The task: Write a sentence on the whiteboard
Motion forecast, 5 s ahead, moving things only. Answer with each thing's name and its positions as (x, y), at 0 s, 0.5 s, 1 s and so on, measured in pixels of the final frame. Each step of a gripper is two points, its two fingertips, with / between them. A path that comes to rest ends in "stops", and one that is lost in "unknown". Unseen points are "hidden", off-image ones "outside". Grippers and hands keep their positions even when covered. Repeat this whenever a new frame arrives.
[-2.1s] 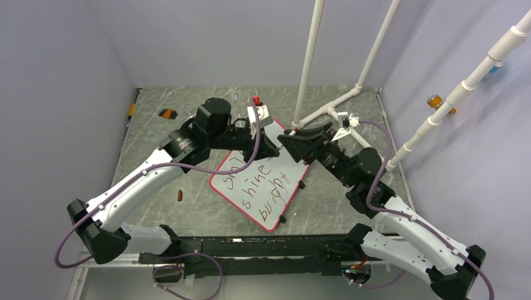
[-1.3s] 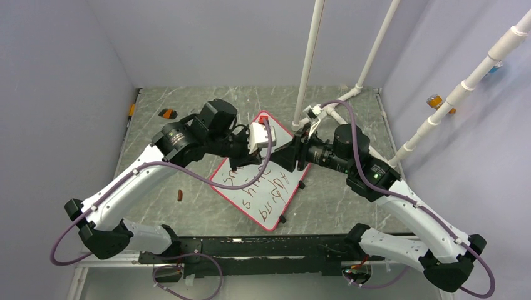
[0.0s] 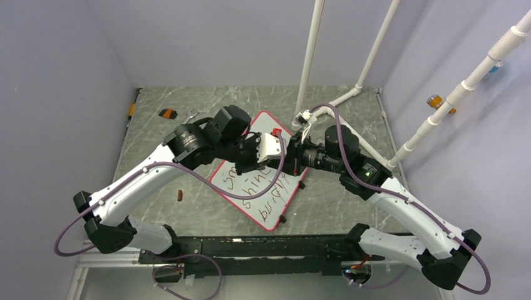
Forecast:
robot's left gripper: (265, 164)/(265, 168) (222, 162)/(238, 186) (177, 177)/(202, 180) (168, 187)/(188, 180) (171, 190)/(186, 182) (178, 192)/(187, 186) (184, 192)/(195, 184) (171, 197)/(187, 186) (175, 201)/(190, 189) (186, 197)/(202, 186) (165, 198)/(181, 184)
robot's right gripper: (268, 163)/(270, 162) (279, 152)/(280, 151) (277, 149)/(279, 149) (277, 153)/(279, 153) (277, 155)/(278, 155) stops

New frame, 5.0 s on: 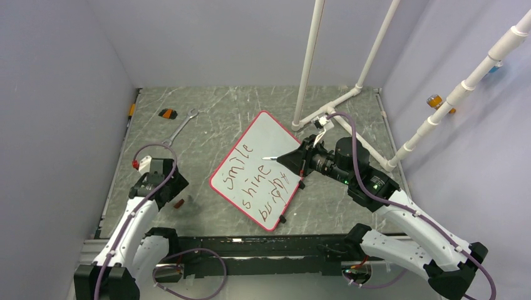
white marker pen: (280, 159) (281, 161) (282, 161) (283, 162) (283, 162) (282, 162) (283, 161) (285, 161) (286, 161) (271, 156) (250, 151)
red marker cap: (179, 203) (179, 203) (185, 200) (191, 198) (193, 197) (196, 195) (199, 193) (197, 194) (195, 194) (186, 168) (187, 146)
robot's left gripper: (165, 199)/(182, 185) (172, 206)/(187, 192) (178, 197)/(192, 184) (183, 196)/(195, 183) (181, 204)/(191, 191) (190, 195)/(193, 190) (193, 193)/(199, 187) (191, 195)/(196, 192) (193, 192)/(193, 192) (181, 163)/(181, 163) (184, 137)/(184, 137)
robot's right gripper: (279, 158)/(280, 157) (280, 160)/(282, 159) (281, 160)/(283, 159) (283, 160)/(284, 159) (281, 161)/(282, 160) (281, 161)/(282, 160) (283, 159)/(284, 159) (284, 159)/(285, 158) (284, 159)/(286, 159) (271, 156)/(272, 155) (244, 153)/(245, 151)

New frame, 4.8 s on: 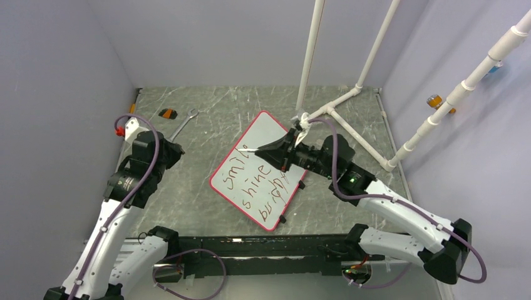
white marker pen: (256, 151) (240, 150) (234, 151) (230, 150) stops
red marker cap: (181, 152) (196, 137) (204, 131) (208, 131) stops
robot's left gripper: (178, 146)/(178, 146) (193, 133)/(193, 133) (202, 126)/(202, 126) (207, 128)/(207, 128) stops
robot's right gripper: (256, 151)/(257, 150) (238, 151)/(239, 149) (230, 153)/(231, 151) (227, 151)/(228, 149) stops

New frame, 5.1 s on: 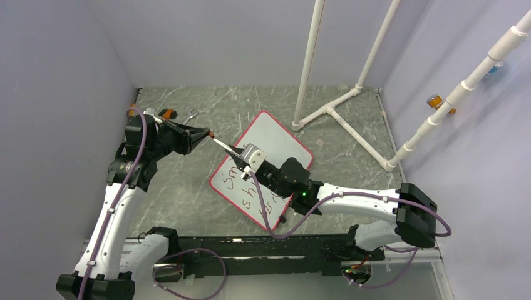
white marker pen: (227, 148) (227, 148) (227, 148) (226, 146) (224, 146) (222, 142) (220, 135) (218, 128) (220, 119) (227, 139) (251, 136)
red marker cap: (211, 133) (210, 133) (209, 133) (209, 133) (208, 133) (207, 131) (205, 126) (202, 120) (202, 112) hidden hidden
robot's left gripper: (208, 130)/(208, 130) (207, 130)/(207, 130) (206, 129)/(206, 129) (206, 130)/(206, 130) (206, 130)/(206, 130) (205, 130)/(205, 130) (203, 126)/(203, 126) (200, 118)/(200, 118) (205, 114)/(205, 114) (224, 126)/(224, 126) (207, 126)/(214, 111)
robot's right gripper: (225, 149)/(227, 147) (225, 149)/(226, 147) (224, 149)/(226, 147) (225, 148)/(226, 146) (222, 147)/(224, 145) (218, 145)/(219, 143) (212, 139)/(214, 138) (213, 128)/(214, 126) (215, 119)/(217, 118) (216, 135)/(217, 133) (233, 134)/(234, 132)

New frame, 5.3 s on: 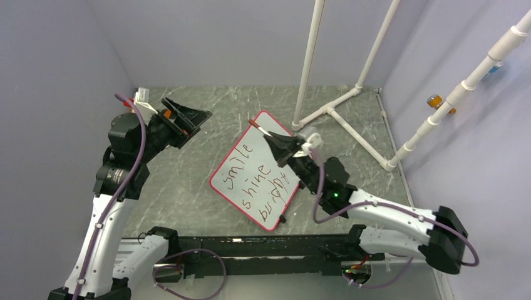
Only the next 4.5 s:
white marker pen: (267, 134) (293, 153) (318, 172) (325, 180) (316, 192) (311, 196) stops
red marker cap: (254, 123) (282, 143) (311, 162) (319, 172) (309, 180) (305, 183) (304, 184) hidden hidden hidden
robot's left gripper: (198, 127)/(210, 113) (189, 132)/(205, 120) (187, 138)/(204, 126) (188, 140)/(205, 128) (187, 140)/(205, 128) (183, 142)/(202, 131) (170, 148)/(194, 141) (169, 153)/(194, 153) (185, 152)/(207, 158) (188, 151)/(210, 159)
robot's right gripper: (265, 133)/(267, 132) (313, 152)/(315, 153) (320, 169)/(322, 170) (324, 177)/(325, 178) (324, 180)/(330, 186) (323, 172)/(335, 182) (308, 154)/(328, 159) (289, 158)/(311, 155) (282, 175)/(300, 165) (281, 180)/(298, 168)

